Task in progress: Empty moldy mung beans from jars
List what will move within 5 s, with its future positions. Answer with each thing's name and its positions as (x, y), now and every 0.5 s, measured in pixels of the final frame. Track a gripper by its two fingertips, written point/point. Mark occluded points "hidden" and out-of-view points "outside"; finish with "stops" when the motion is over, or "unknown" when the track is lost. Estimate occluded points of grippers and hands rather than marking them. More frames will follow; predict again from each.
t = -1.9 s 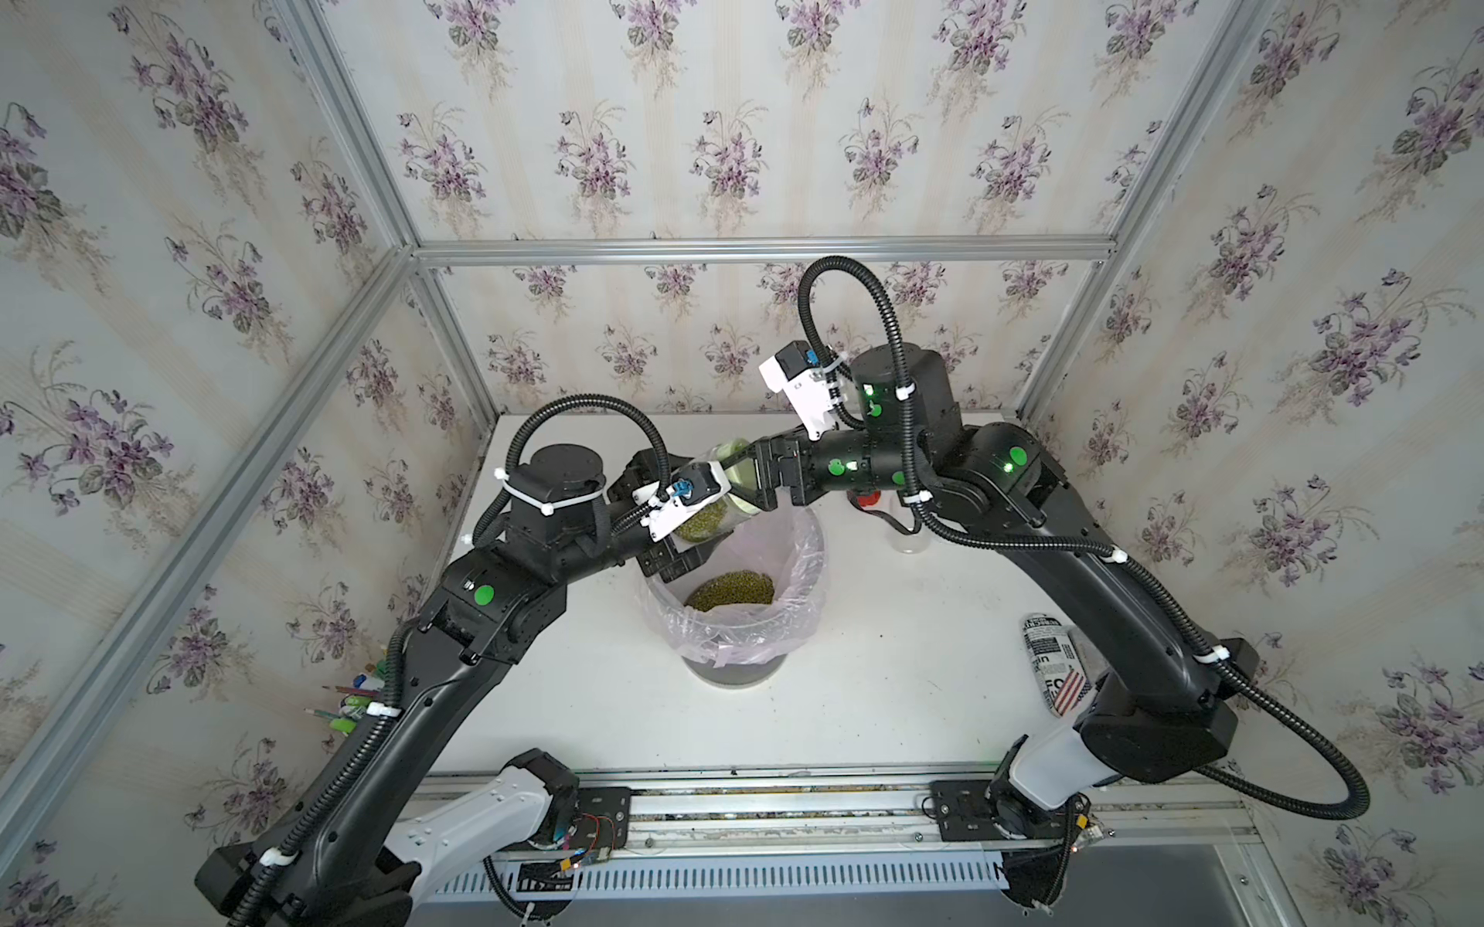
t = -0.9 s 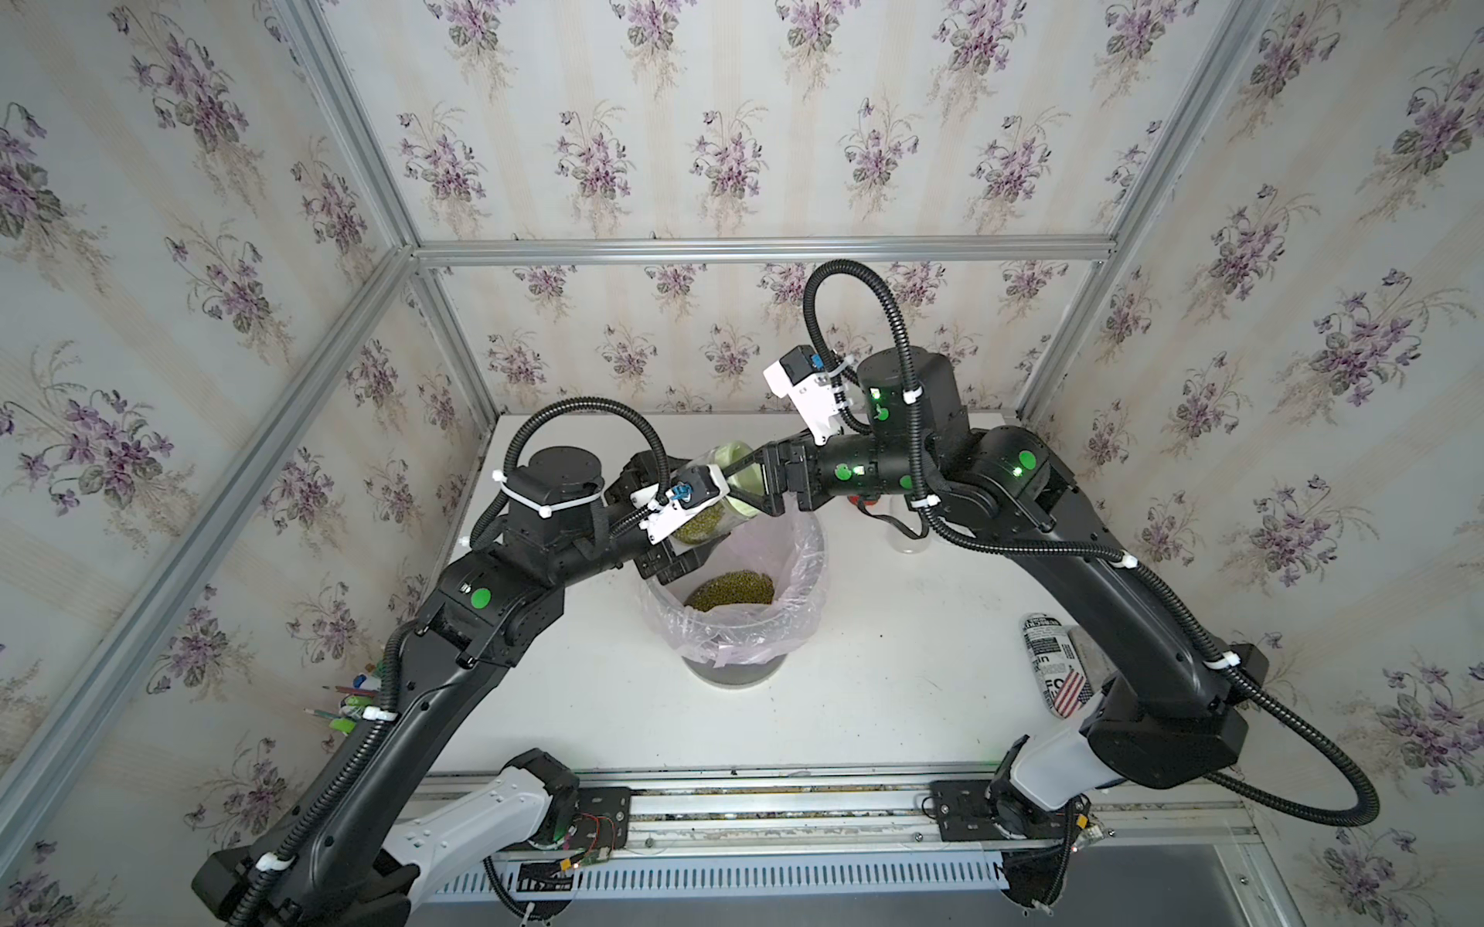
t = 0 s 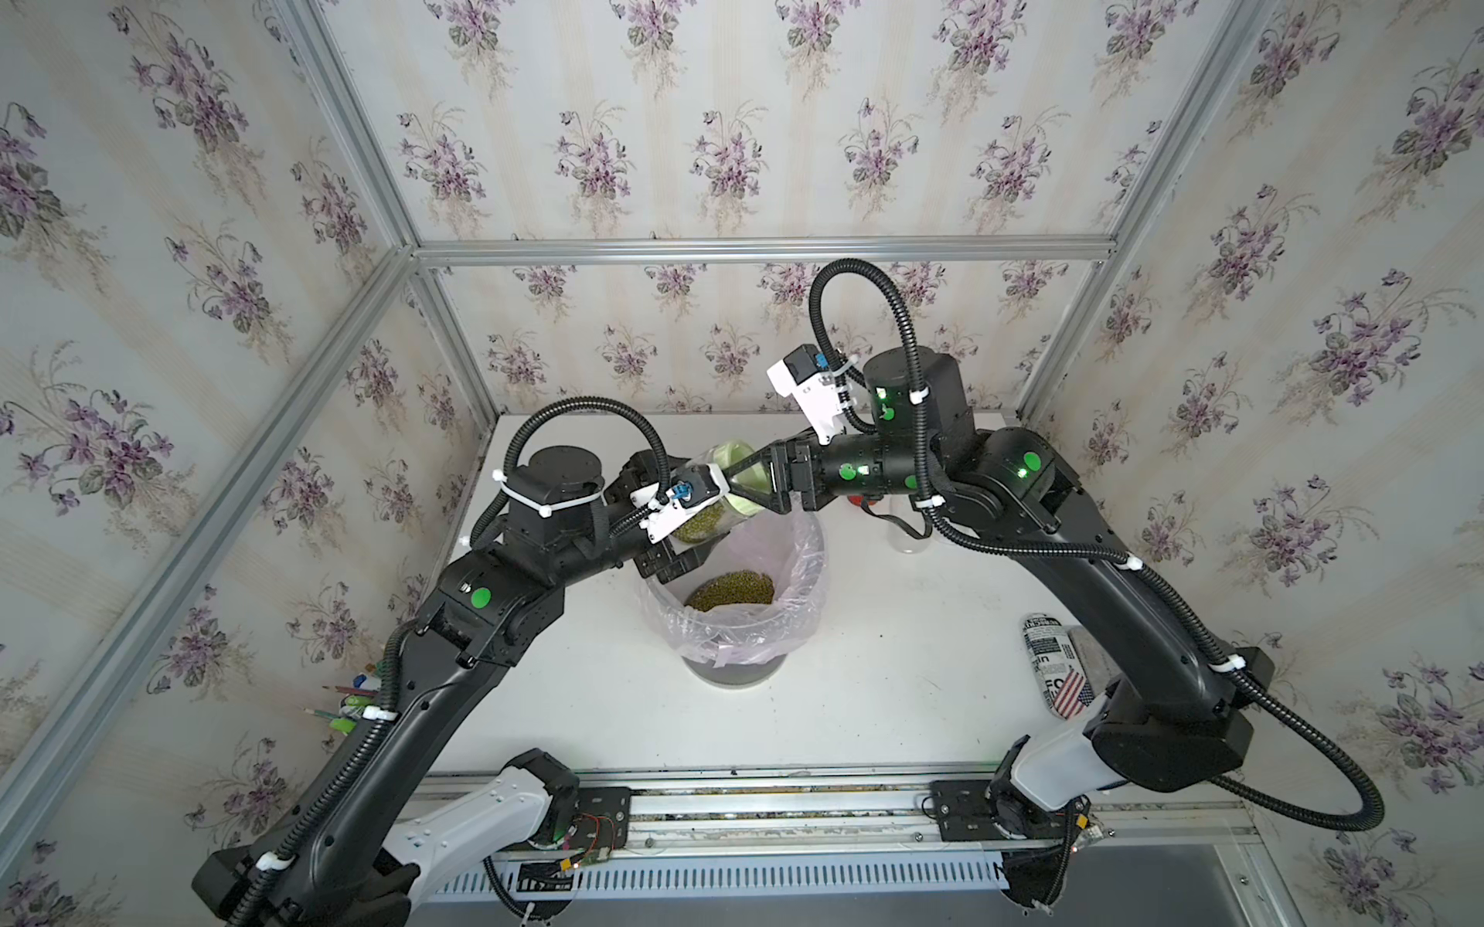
clear plastic jar: (707, 494) (709, 500) (711, 506) (708, 499) (703, 492) (699, 486) (692, 478) (682, 474) stops
light green lid: (740, 477) (742, 484) (744, 490) (763, 485) (783, 468) (826, 458) (885, 457) (915, 472) (909, 510) (888, 551) (872, 566)
robot's left gripper: (693, 464)/(725, 529) (695, 469)/(726, 534) (696, 477)/(725, 542) (699, 472)/(728, 540) (684, 463)/(717, 529) (679, 458)/(713, 522) (671, 450)/(711, 509) (658, 445)/(700, 504) stops
robot's right gripper: (722, 480)/(755, 465) (728, 492)/(756, 469) (728, 507)/(748, 474) (754, 499)/(764, 467) (768, 487)/(781, 461) (812, 442)/(844, 428) (876, 443)/(922, 443) (905, 465)/(953, 470) (895, 498)/(940, 504) (868, 545)/(909, 552) (852, 561)/(892, 568)

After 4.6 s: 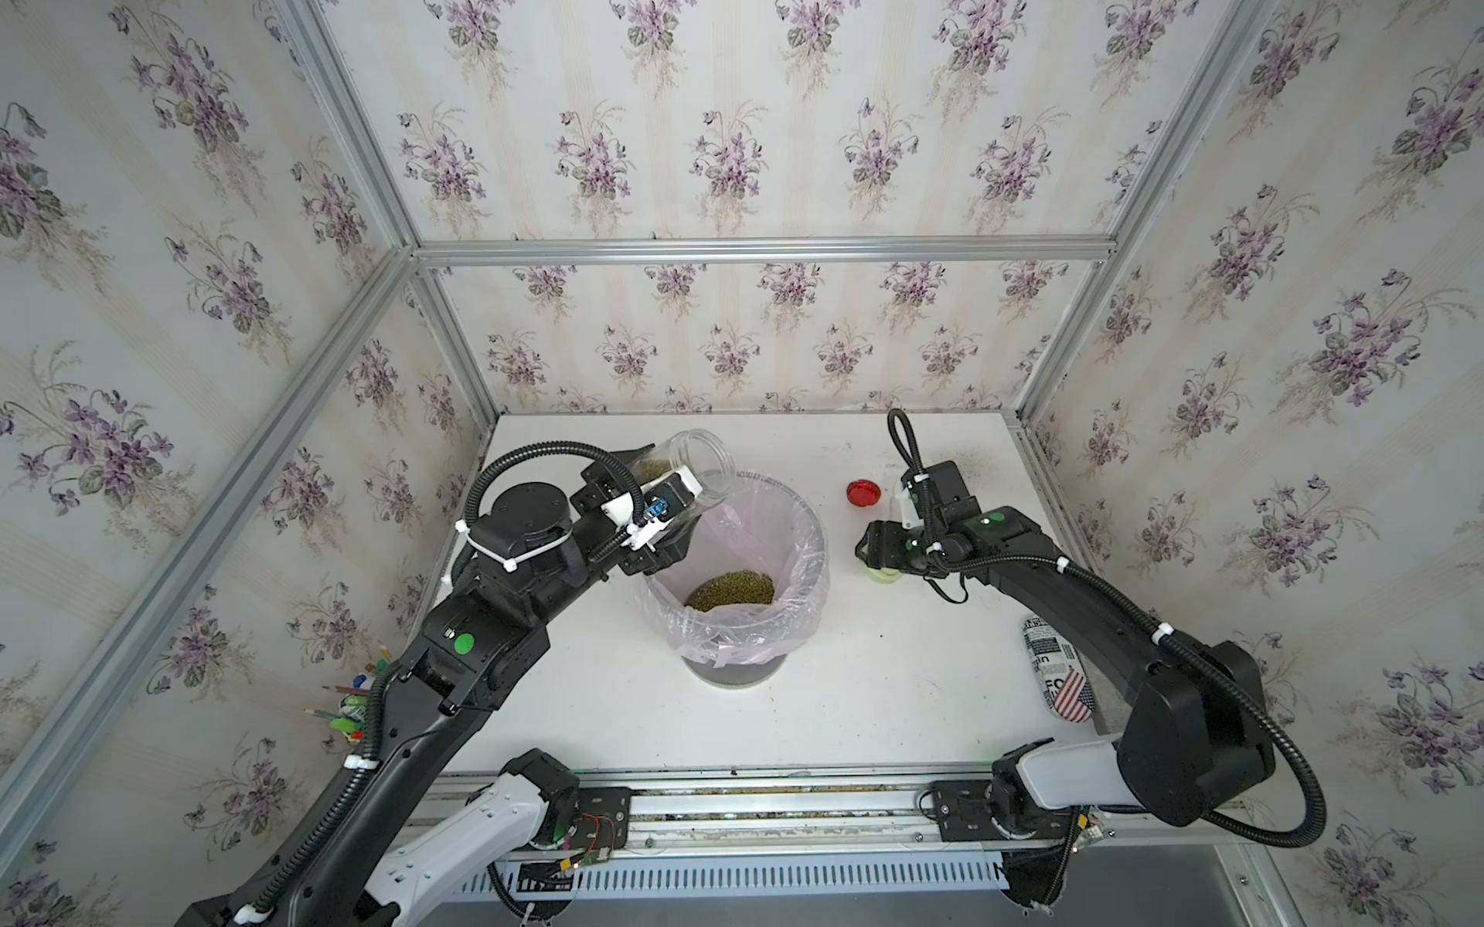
clear plastic jar: (677, 475) (675, 480) (673, 483) (672, 482) (672, 477) (672, 468) (675, 484) (679, 508) stops
robot's left gripper: (654, 448)/(697, 507) (651, 454)/(694, 514) (650, 457)/(693, 516) (651, 455)/(694, 515) (650, 449)/(693, 510) (650, 438)/(685, 500) (663, 449)/(679, 512) (670, 460)/(672, 522) (667, 460)/(664, 520) (663, 462)/(657, 521) (661, 451)/(654, 511)
robot's right gripper: (863, 551)/(904, 557) (849, 562)/(889, 568) (852, 571)/(892, 576) (854, 575)/(894, 580) (851, 572)/(899, 578) (851, 534)/(899, 543) (857, 520)/(904, 528) (884, 499)/(933, 508) stops

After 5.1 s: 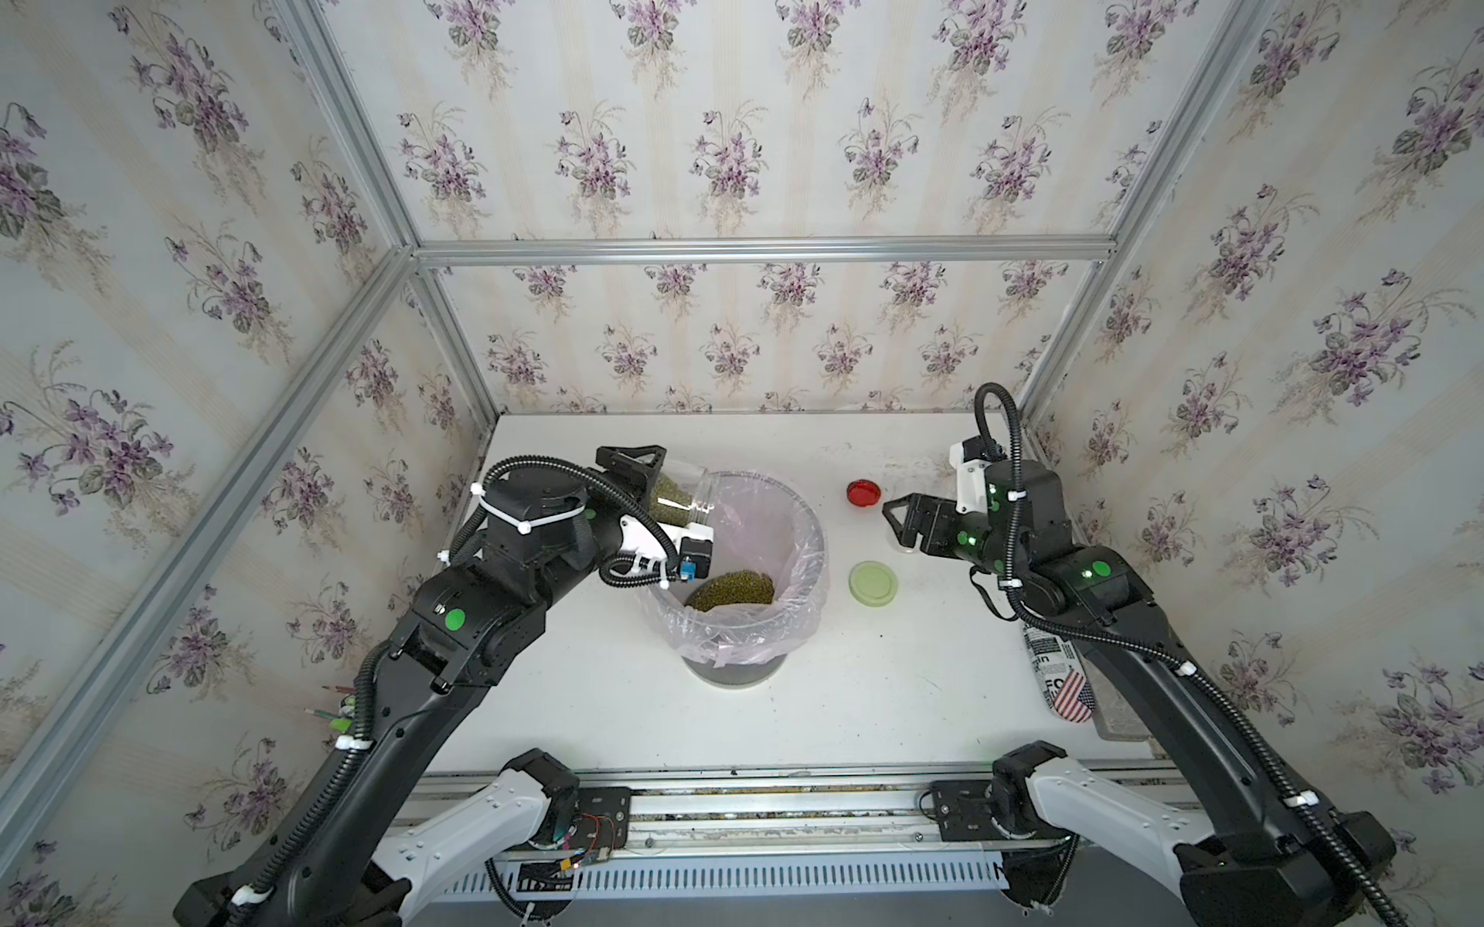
clear plastic jar: (672, 496) (675, 498) (679, 505) (683, 511) (686, 514) (691, 517) (693, 517) (696, 521) stops
robot's left gripper: (661, 451)/(653, 510) (661, 454)/(649, 512) (669, 454)/(649, 509) (676, 456)/(648, 507) (676, 453)/(645, 503) (683, 454)/(648, 501) (690, 455)/(655, 502) (697, 457)/(662, 504) stops
robot's right gripper: (889, 507)/(937, 516) (888, 511)/(936, 520) (884, 499)/(930, 507) (882, 507)/(929, 515) (884, 506)/(930, 514) (866, 479)/(906, 478) (772, 490)/(796, 460) (716, 513)/(739, 473) (700, 520)/(723, 479) (683, 529)/(704, 487) (675, 534)/(692, 497)

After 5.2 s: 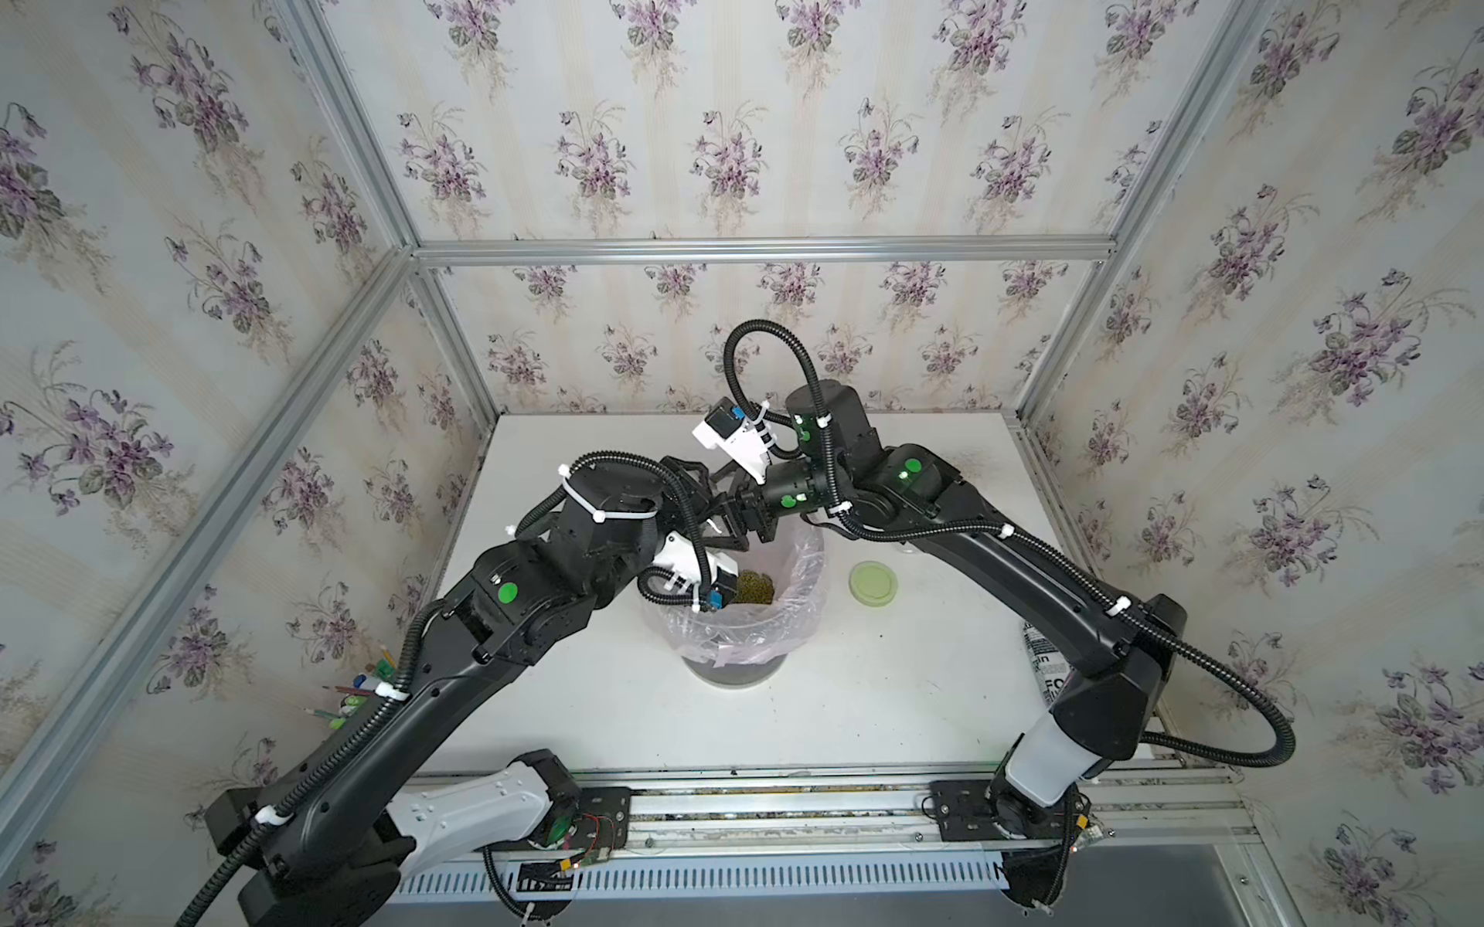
clear plastic jar: (700, 528) (701, 528) (702, 528) (703, 528) (706, 528) (709, 527) (712, 522) (712, 518) (712, 514) (716, 510) (721, 505)
robot's left gripper: (702, 468)/(663, 513) (705, 467)/(666, 512) (704, 471)/(665, 515) (702, 474)/(662, 518) (703, 474)/(664, 519) (706, 474)/(669, 518) (708, 460)/(667, 512) (677, 447)/(651, 507) (668, 440)/(649, 502) (660, 424)/(655, 493) (669, 397)/(680, 469)

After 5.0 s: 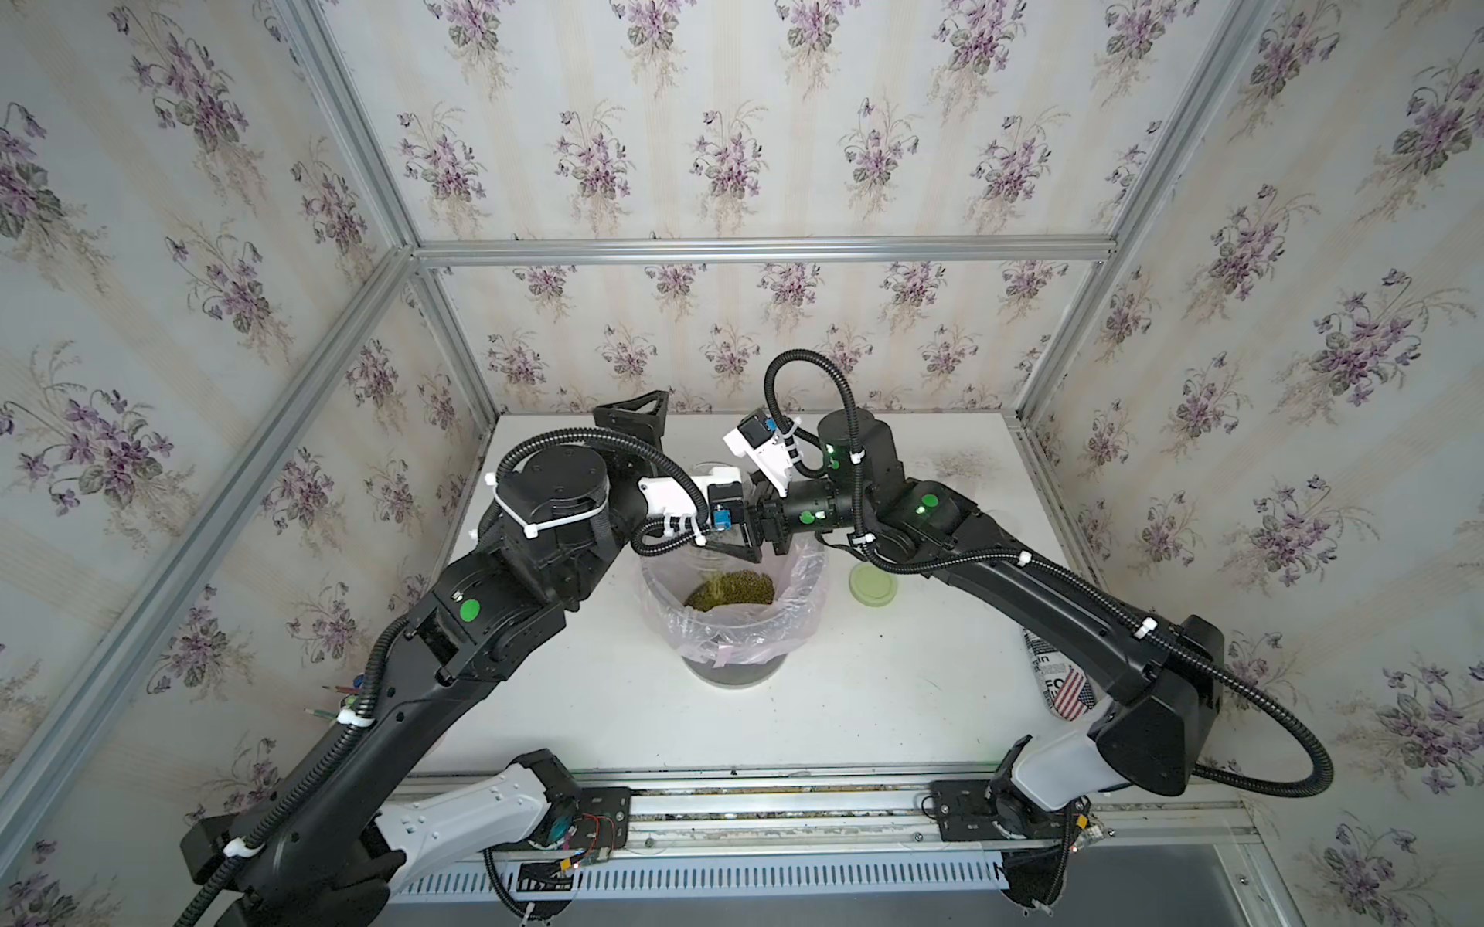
clear plastic jar: (721, 505) (726, 503) (728, 503) (735, 498) (747, 491) (731, 519) (723, 523) (731, 511) (742, 504) (752, 486) (761, 466)
robot's left gripper: (669, 397)/(680, 469) (662, 393)/(680, 466) (641, 397)/(671, 469) (609, 409)/(662, 473) (519, 408)/(613, 423) (515, 429)/(608, 426) (515, 431)/(608, 429) (517, 432)/(609, 429) (519, 430)/(611, 428) (517, 431)/(609, 429) (543, 423)/(634, 444)
robot's right gripper: (693, 536)/(710, 507) (700, 531)/(719, 498) (703, 528)/(724, 494) (710, 527)/(733, 492) (722, 515)/(751, 483) (707, 542)/(747, 501) (712, 540)/(757, 500) (712, 524)/(754, 488) (714, 540)/(753, 502) (726, 528)/(766, 496) (734, 482)/(769, 462)

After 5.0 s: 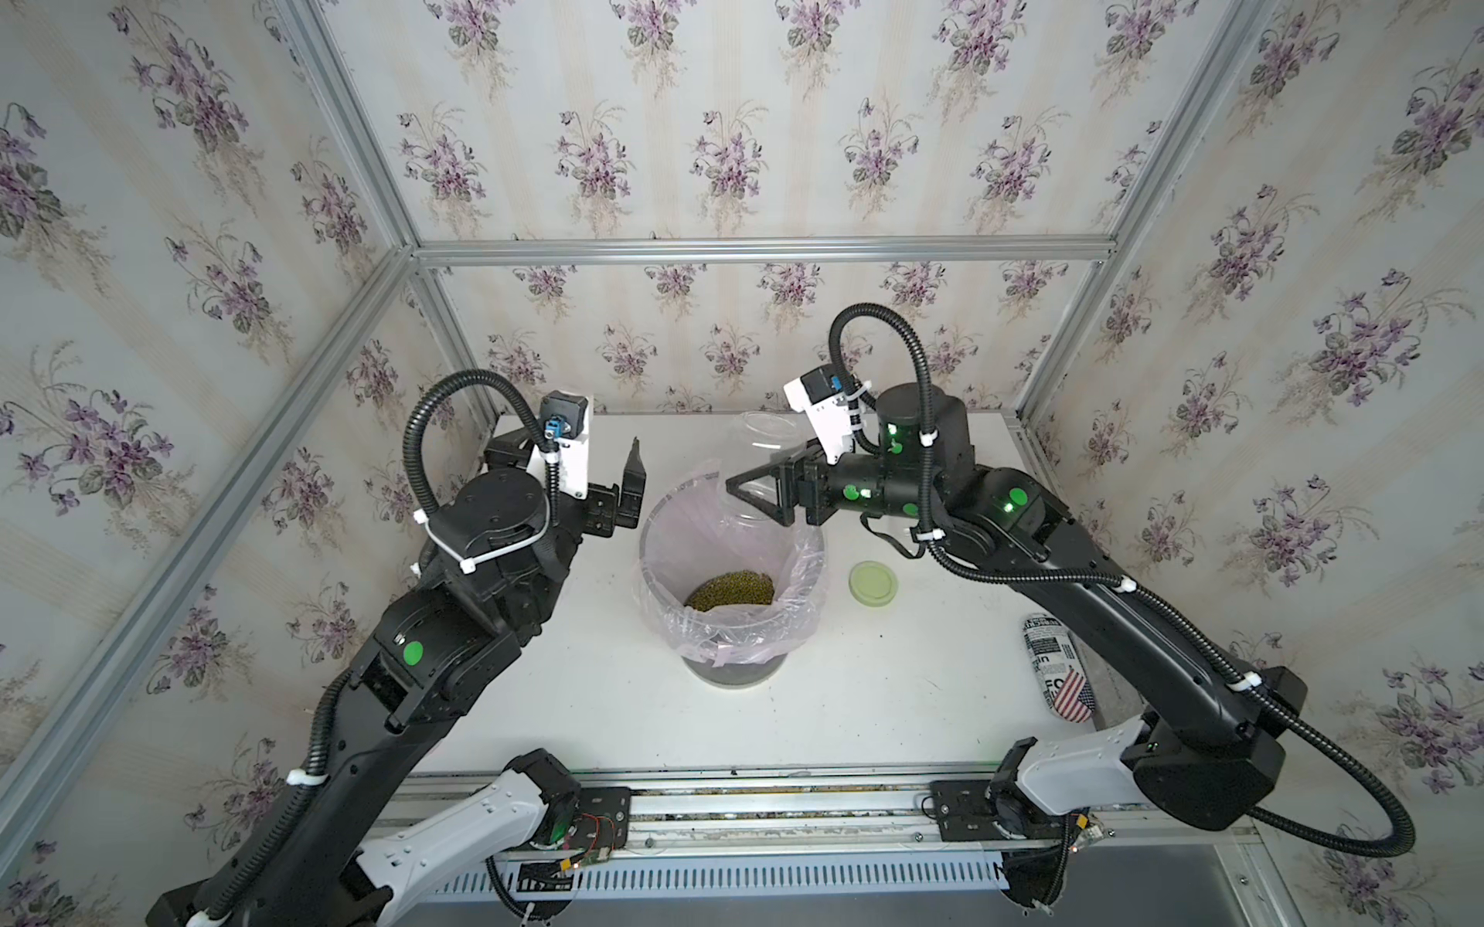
clear plastic jar: (761, 466) (768, 443) (774, 439) (780, 436) (780, 439) (778, 442) (776, 446) (771, 451) (768, 456) stops
robot's left gripper: (543, 423)/(634, 444) (616, 445)/(690, 488) (688, 471)/(724, 507) (705, 453)/(740, 486) (717, 446)/(747, 472) (726, 443)/(749, 462) (731, 443)/(739, 449) (728, 445)/(736, 451) stops
robot's right gripper: (734, 482)/(769, 462) (750, 445)/(775, 454) (766, 425)/(782, 453) (766, 424)/(778, 457) (768, 424)/(776, 458) (767, 433)/(772, 468) (764, 437)/(766, 474) (759, 437)/(760, 475) (752, 433)/(753, 471) (752, 424)/(755, 471) (785, 418)/(789, 465)

